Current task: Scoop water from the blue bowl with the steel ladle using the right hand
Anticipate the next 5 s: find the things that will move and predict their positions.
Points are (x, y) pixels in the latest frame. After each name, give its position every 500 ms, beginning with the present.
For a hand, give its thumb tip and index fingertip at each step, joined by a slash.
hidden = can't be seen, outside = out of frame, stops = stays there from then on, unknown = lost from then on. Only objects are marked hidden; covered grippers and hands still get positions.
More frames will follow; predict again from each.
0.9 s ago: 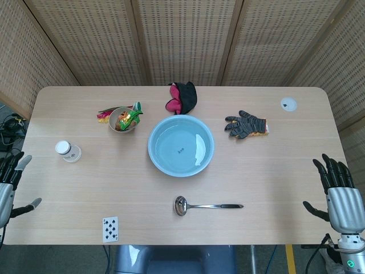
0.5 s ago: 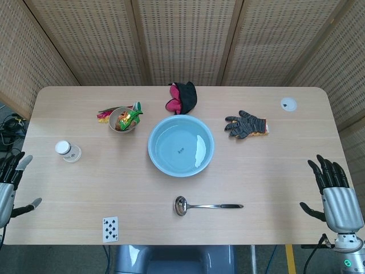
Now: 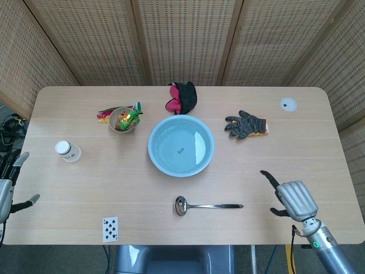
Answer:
steel ladle with black handle: (209, 206) (209, 206) (209, 206) (209, 206) (209, 206) (209, 206) (210, 206) (215, 205) (219, 201) (220, 178) (213, 148)
right robot hand: (271, 210)/(261, 171) (245, 208)/(240, 191) (231, 210)/(228, 199) (228, 212)/(225, 201) (226, 211)/(224, 201) (224, 210)/(222, 205) (224, 208)/(223, 204) (229, 205)/(229, 200) (235, 201)/(234, 197) (238, 180)/(236, 175) (230, 151)/(229, 146)

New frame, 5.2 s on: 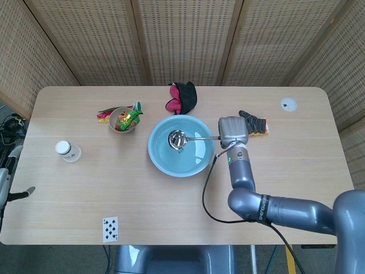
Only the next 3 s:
steel ladle with black handle: (206, 139) (203, 136) (207, 135) (209, 140) (209, 146) (208, 150) (211, 143)
right robot hand: (222, 143)/(221, 137) (218, 136)/(213, 132) (221, 133)/(217, 128) (223, 136)/(221, 130) (224, 144)/(222, 138) (225, 146)/(222, 140) (228, 141)/(224, 136)

